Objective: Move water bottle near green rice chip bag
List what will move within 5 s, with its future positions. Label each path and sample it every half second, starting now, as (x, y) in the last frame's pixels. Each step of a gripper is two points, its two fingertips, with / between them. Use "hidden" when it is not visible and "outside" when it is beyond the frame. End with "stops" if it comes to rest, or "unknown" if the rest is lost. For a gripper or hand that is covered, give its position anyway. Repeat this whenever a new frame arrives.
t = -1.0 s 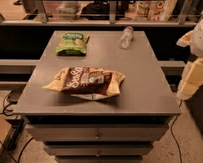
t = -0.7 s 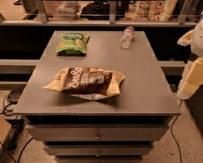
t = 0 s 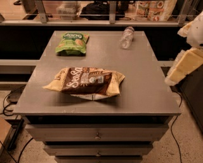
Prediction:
robot gripper with yellow fingers: (168, 82)/(179, 33) (167, 80)/(178, 30) (155, 75)/(172, 32) (138, 67)/(161, 35) (126, 59)/(149, 35) (119, 54)/(141, 34) (118, 52)/(139, 34) (116, 48)/(136, 31) (115, 44)/(133, 30) (113, 43)/(130, 29) (112, 42)/(128, 29)

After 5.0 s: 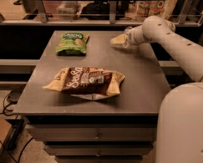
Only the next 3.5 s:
clear plastic water bottle: (127, 38) (121, 34) (116, 29) (110, 29) (103, 30) (99, 34) (95, 37) (99, 40)
robot gripper with yellow fingers: (112, 42)/(128, 29) (114, 39)/(123, 31) (112, 34)/(119, 26) (107, 35)/(113, 27) (101, 36)/(108, 28) (98, 40)/(104, 31) (94, 42)/(100, 34) (85, 44)/(100, 32)

